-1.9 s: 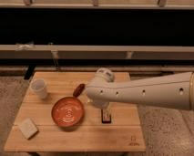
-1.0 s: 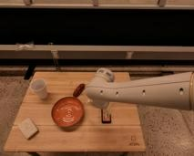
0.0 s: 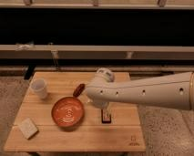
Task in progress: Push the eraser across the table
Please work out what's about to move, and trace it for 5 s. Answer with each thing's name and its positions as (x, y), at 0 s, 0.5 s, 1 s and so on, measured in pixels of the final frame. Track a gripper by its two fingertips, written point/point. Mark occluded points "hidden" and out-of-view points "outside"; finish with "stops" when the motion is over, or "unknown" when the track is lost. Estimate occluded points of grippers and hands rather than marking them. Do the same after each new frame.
robot's right gripper: (108, 113)/(86, 105) (108, 114)/(87, 107) (111, 116)/(91, 109) (106, 119)/(99, 116) (105, 123)/(104, 122) (105, 124)/(104, 124) (105, 125)/(104, 124) (103, 130)/(102, 129) (102, 130)/(101, 129) (102, 126)/(100, 126) (102, 126)/(101, 125)

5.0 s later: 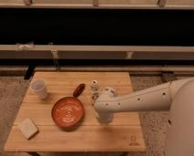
black eraser with label: hidden hidden (108, 112) (109, 111) (109, 110) hidden hidden (110, 107) (111, 105) (112, 102) (113, 100)
robot's right gripper: (102, 126)/(101, 125) (102, 124)/(100, 124) (102, 120)/(101, 119) (103, 116)/(102, 115) (104, 114)/(103, 114) (104, 121)/(103, 121) (104, 121)/(103, 121) (105, 117)/(104, 117) (105, 114)/(104, 113) (106, 111)/(105, 110) (107, 108)/(105, 108)

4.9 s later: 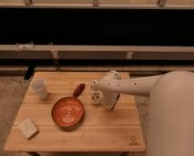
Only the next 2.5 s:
black eraser with label: (112, 100) (113, 98) (114, 95) (115, 92) (117, 90) (118, 88)
robot's right gripper: (106, 109)/(105, 108) (107, 106)/(106, 105) (108, 102)/(107, 102) (109, 99)/(108, 99) (111, 96)/(110, 96) (112, 93)/(111, 92)

